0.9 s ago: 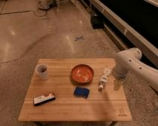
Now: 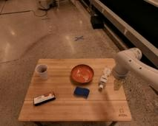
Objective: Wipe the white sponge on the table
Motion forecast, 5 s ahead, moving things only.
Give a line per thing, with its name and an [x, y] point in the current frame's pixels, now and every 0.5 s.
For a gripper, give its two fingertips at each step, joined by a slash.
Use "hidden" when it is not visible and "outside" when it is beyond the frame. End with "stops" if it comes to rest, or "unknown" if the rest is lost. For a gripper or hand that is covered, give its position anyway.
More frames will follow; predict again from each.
blue sponge: [82, 92] [82, 92] [82, 92] [82, 92] [82, 92] [82, 92] [82, 92] [82, 92] [85, 92] [88, 92] [93, 97]
robot's right gripper: [114, 89]/[109, 75] [114, 89]/[109, 75] [114, 89]/[109, 75] [114, 89]/[109, 75] [108, 91]/[103, 77] [91, 95]/[87, 81] [84, 99]/[80, 85] [81, 96]/[79, 84] [82, 91]/[81, 87] [87, 90]/[87, 89] [92, 95]/[91, 94]

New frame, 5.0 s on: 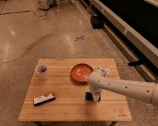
blue sponge: [93, 97] [91, 104] [85, 109] [78, 108] [73, 105] [71, 100] [74, 95] [80, 89] [88, 90] [90, 96] [89, 100]
robot's right gripper: [92, 95]/[91, 94] [90, 102]/[89, 101] [84, 107]/[83, 106] [76, 106]/[76, 105] [72, 103]/[71, 102] [70, 98]/[69, 97] [72, 93]/[71, 92] [79, 87]/[78, 87] [87, 88]/[87, 87] [91, 94]/[90, 93] [90, 103]/[85, 94]

